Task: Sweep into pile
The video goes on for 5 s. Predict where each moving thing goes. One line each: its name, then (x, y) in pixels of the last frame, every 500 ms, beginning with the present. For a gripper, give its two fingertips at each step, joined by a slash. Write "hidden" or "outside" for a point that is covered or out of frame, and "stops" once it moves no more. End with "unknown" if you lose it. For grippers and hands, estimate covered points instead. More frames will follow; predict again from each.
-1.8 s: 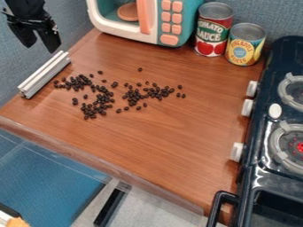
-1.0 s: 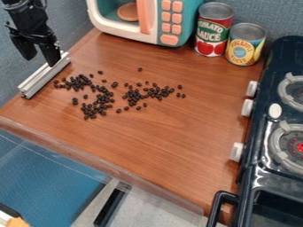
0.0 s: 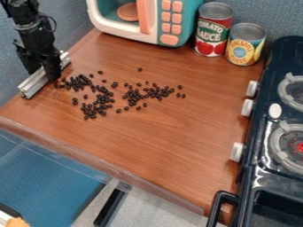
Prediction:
silver aluminum bar: (45, 74) (46, 76) (48, 78) (55, 83) (67, 90) (79, 96) (92, 103) (108, 109) (133, 124) (134, 115) (103, 86)
dark coffee beans: (115, 94) (115, 94) (115, 94) (117, 95) (119, 96) (122, 97) (128, 100) (135, 103) (151, 111) (159, 115) (160, 115)
black robot gripper: (34, 73)/(54, 82) (36, 77)/(53, 84) (38, 80)/(53, 87) (46, 85)/(60, 92) (57, 92)/(71, 99) (69, 99)/(83, 106) (82, 106)/(97, 112) (98, 113)/(113, 119) (122, 128)/(138, 134) (122, 119)/(138, 124) (91, 89)/(107, 94)

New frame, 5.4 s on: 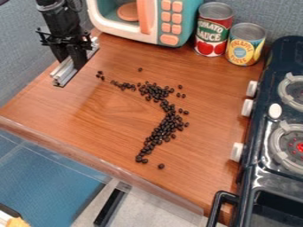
silver aluminum bar: (75, 62) (76, 65) (79, 67) (91, 75) (108, 86) (121, 96) (131, 112) (128, 105) (114, 87) (106, 78) (108, 73)
dark coffee beans: (160, 115) (160, 115) (160, 115) (160, 115) (160, 116) (162, 117) (164, 120) (165, 122) stops
black robot gripper: (63, 63)/(80, 70) (65, 65)/(80, 71) (68, 68)/(81, 76) (81, 77)/(93, 84) (98, 87)/(110, 95) (111, 97)/(123, 105) (120, 112)/(132, 122) (117, 105)/(129, 115) (103, 87)/(116, 96) (97, 78)/(109, 86) (99, 73)/(110, 81)

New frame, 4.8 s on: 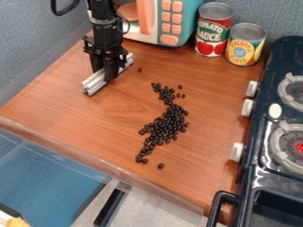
silver aluminum bar: (107, 74) (111, 74) (125, 82) (134, 93) (141, 104) (150, 116) (154, 118) (132, 76) (141, 73) (150, 75) (155, 82)
dark coffee beans: (166, 122) (166, 122) (166, 122) (166, 122) (168, 124) (171, 128) (173, 132) stops
black robot gripper: (98, 74)/(110, 82) (102, 74)/(113, 82) (116, 82)/(126, 91) (124, 93)/(133, 102) (131, 103)/(141, 114) (139, 116)/(149, 127) (143, 117)/(154, 128) (121, 77)/(132, 86) (132, 73)/(140, 82) (142, 74)/(149, 84) (147, 80)/(153, 91)

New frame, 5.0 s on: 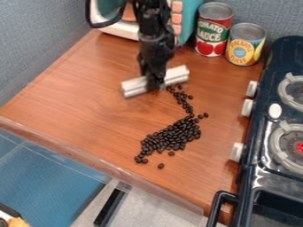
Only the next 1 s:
silver aluminum bar: (155, 82) (155, 102) (155, 115)
black robot gripper: (147, 80)/(153, 91) (147, 100)/(151, 112) (146, 113)/(151, 126)

